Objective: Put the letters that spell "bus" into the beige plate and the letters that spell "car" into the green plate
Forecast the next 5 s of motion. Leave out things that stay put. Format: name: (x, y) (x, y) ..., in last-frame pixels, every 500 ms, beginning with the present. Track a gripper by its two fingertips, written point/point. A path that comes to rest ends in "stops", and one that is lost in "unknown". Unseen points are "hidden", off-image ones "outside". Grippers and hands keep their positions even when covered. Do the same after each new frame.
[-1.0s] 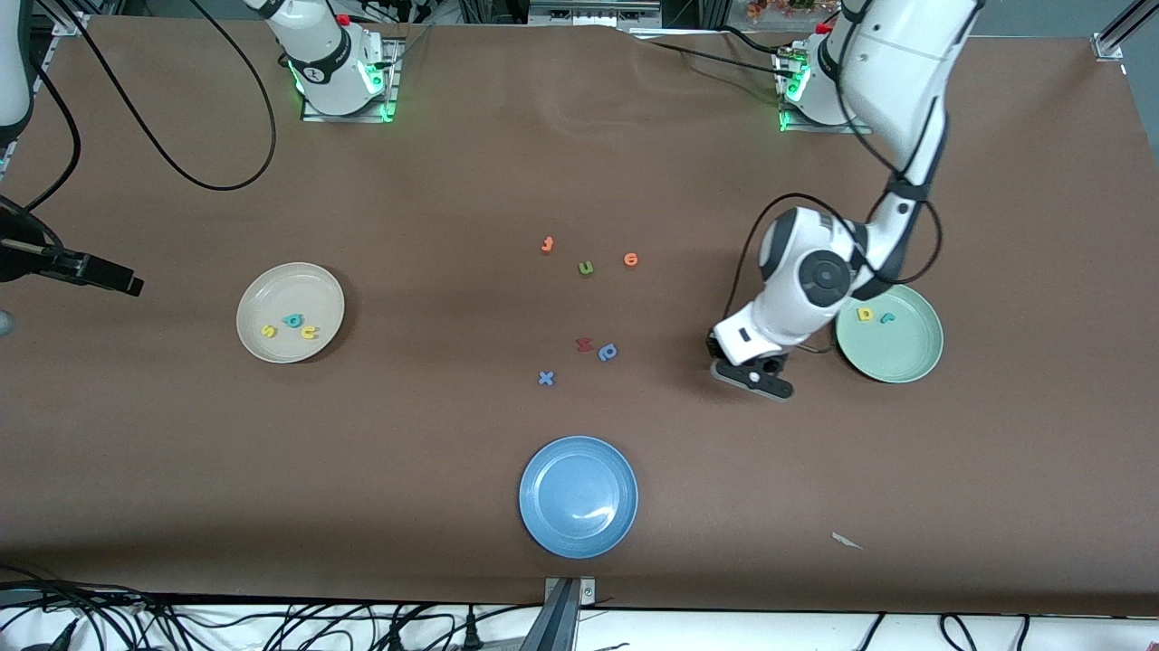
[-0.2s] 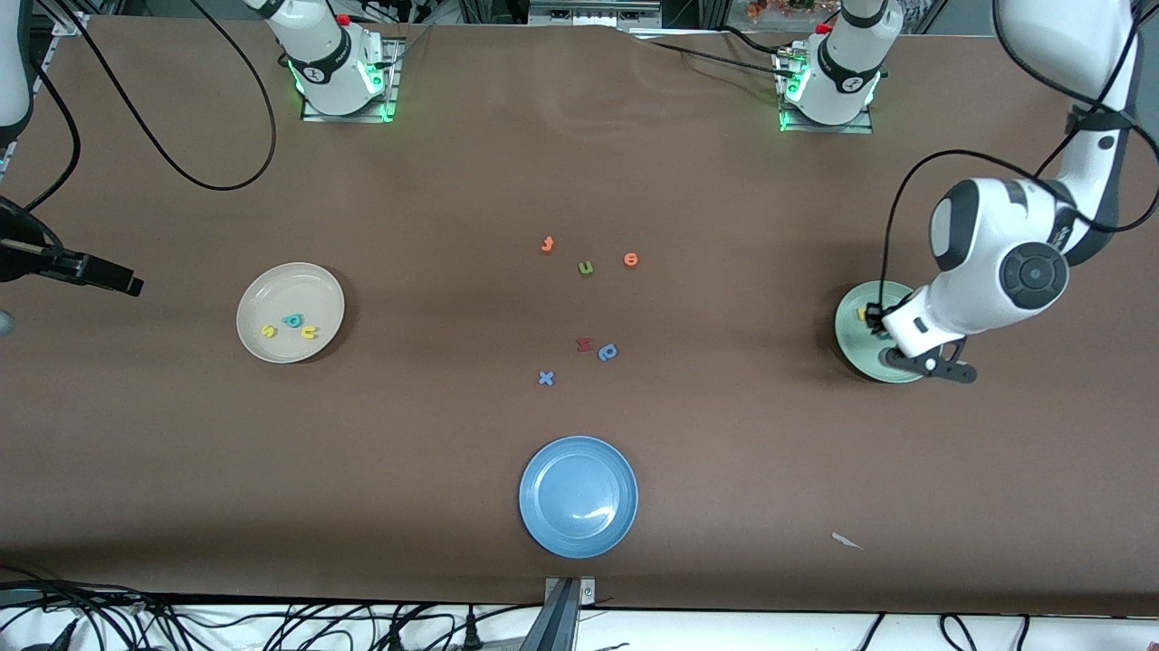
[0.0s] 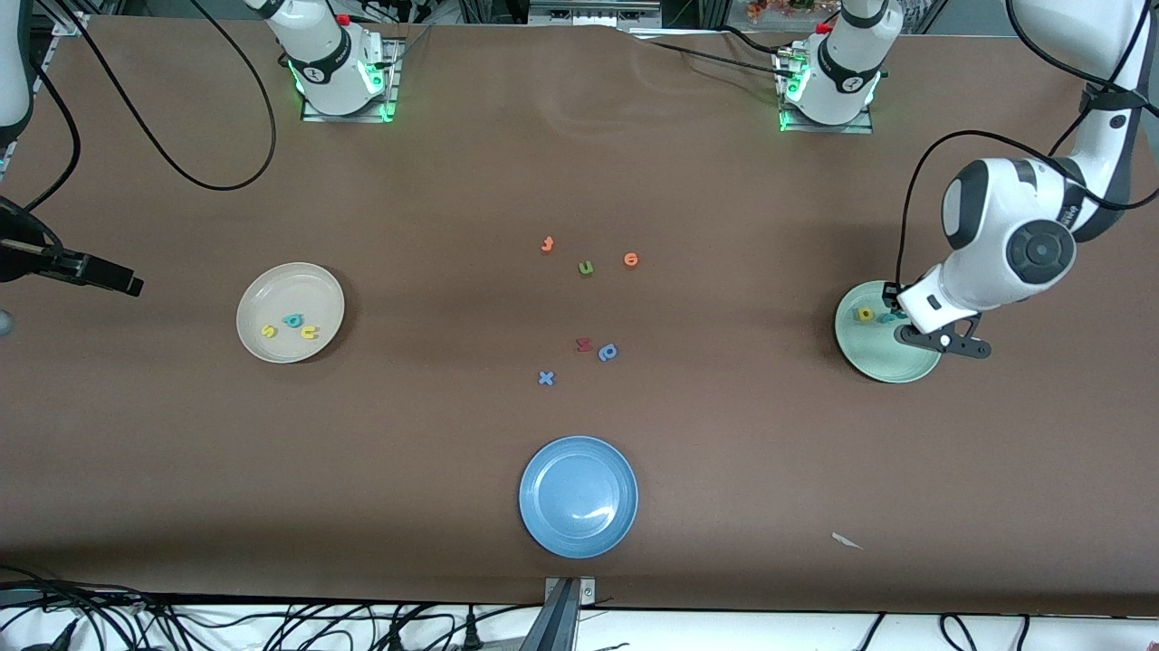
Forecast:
robot's left gripper: (894, 309)/(909, 313) (884, 308)/(898, 312) (879, 324)/(894, 327) (878, 330)/(902, 336) (893, 321)/(947, 333) (925, 240)/(992, 253) (980, 164)/(1056, 171) (977, 193)/(1049, 199) (957, 192)/(1030, 202) stops

